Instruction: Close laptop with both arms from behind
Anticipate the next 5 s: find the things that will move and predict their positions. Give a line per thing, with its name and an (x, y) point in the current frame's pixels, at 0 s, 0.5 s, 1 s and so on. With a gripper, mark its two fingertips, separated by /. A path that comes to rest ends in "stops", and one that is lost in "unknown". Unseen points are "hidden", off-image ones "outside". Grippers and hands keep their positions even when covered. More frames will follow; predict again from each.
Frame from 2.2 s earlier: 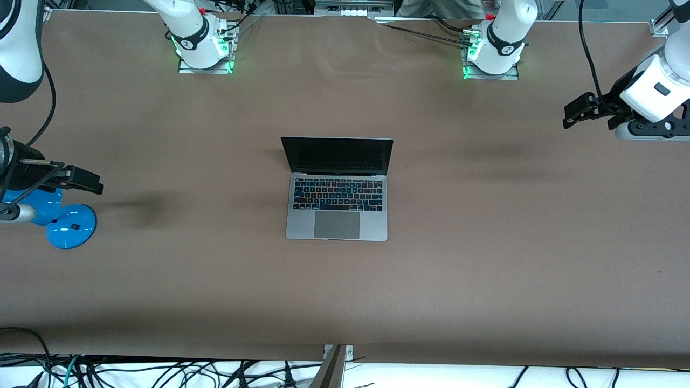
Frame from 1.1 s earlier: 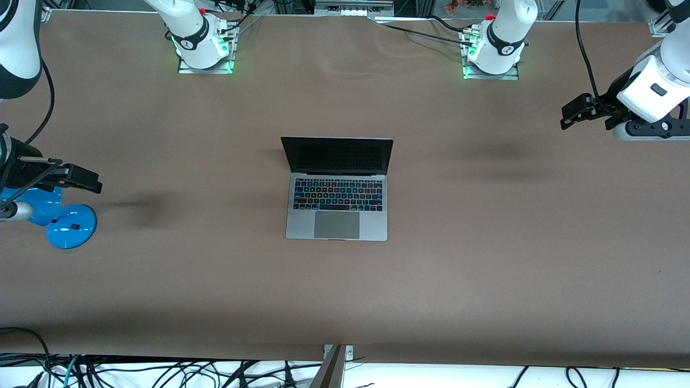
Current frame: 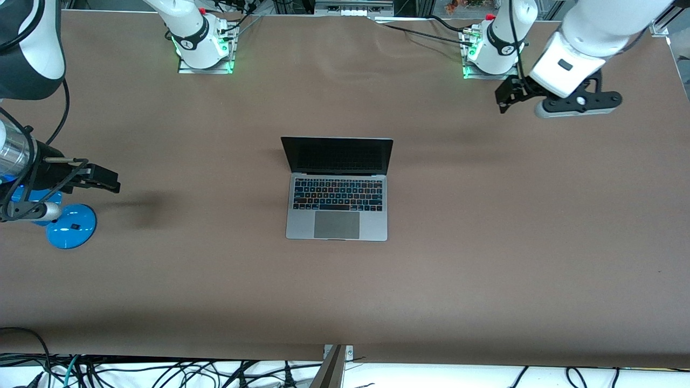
robot's left gripper: (502, 109)/(543, 106) (468, 105)/(508, 101) (441, 103)/(470, 101) (426, 104)/(431, 103) (412, 97)/(412, 97) (402, 103)/(403, 103) (392, 121)/(392, 121) (387, 133)/(388, 133) (385, 138)/(386, 138) (383, 144)/(383, 144) (383, 144)/(383, 144)
robot's right gripper: (74, 189)/(117, 189) (114, 188)/(156, 182) (176, 172)/(216, 171) (238, 154)/(265, 156) (276, 137)/(290, 138) (298, 131)/(299, 131) (305, 133)/(305, 133) (317, 134)/(318, 134) (319, 133)/(320, 133) (328, 124)/(328, 124) (329, 131)/(329, 131)

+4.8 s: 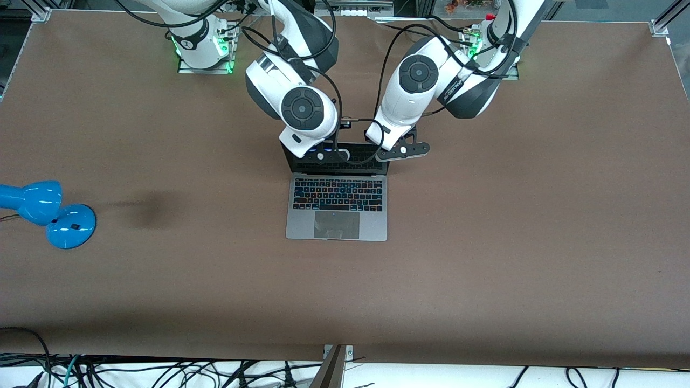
gray laptop: (337, 191) (337, 192) (337, 194) (337, 197) (337, 202) stops
robot's left gripper: (383, 144)/(383, 144) (383, 147)/(383, 147) (383, 149)/(383, 149) (382, 153)/(382, 153) (382, 163)/(382, 163) (382, 172)/(382, 172) (384, 184)/(384, 184) (385, 196)/(385, 196) (384, 201)/(384, 201) (384, 205)/(384, 205) (386, 209)/(386, 209)
robot's right gripper: (328, 127)/(328, 127) (329, 140)/(329, 140) (325, 148)/(325, 148) (325, 153)/(326, 153) (322, 161)/(323, 161) (320, 171)/(321, 171) (313, 185)/(314, 185) (311, 193)/(311, 193) (309, 205)/(309, 205) (307, 210)/(307, 210) (308, 217)/(308, 217)

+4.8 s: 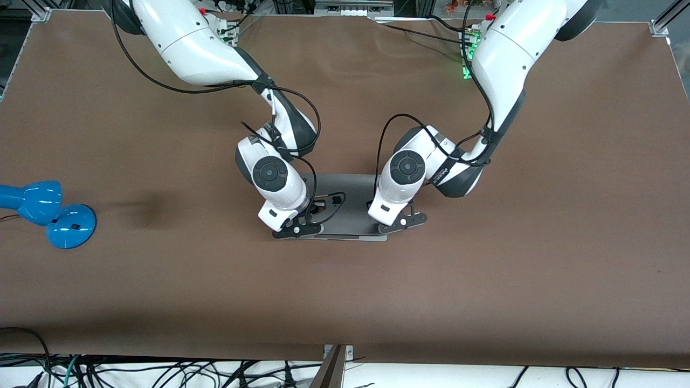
robot's left gripper: (385, 208)/(385, 208) (386, 212)/(386, 212) (387, 214)/(387, 214) (387, 214)/(387, 214) (389, 219)/(389, 218) (399, 210)/(399, 209) (416, 173)/(425, 172) (453, 144)/(490, 140) (511, 129)/(551, 127) (556, 124)/(597, 123) (571, 104)/(614, 105)
robot's right gripper: (308, 216)/(308, 216) (306, 220)/(307, 220) (305, 224)/(306, 224) (306, 224)/(306, 224) (300, 224)/(308, 222) (278, 216)/(299, 214) (237, 198)/(273, 199) (181, 183)/(220, 189) (102, 173)/(144, 178) (51, 176)/(95, 177) (41, 167)/(85, 166)

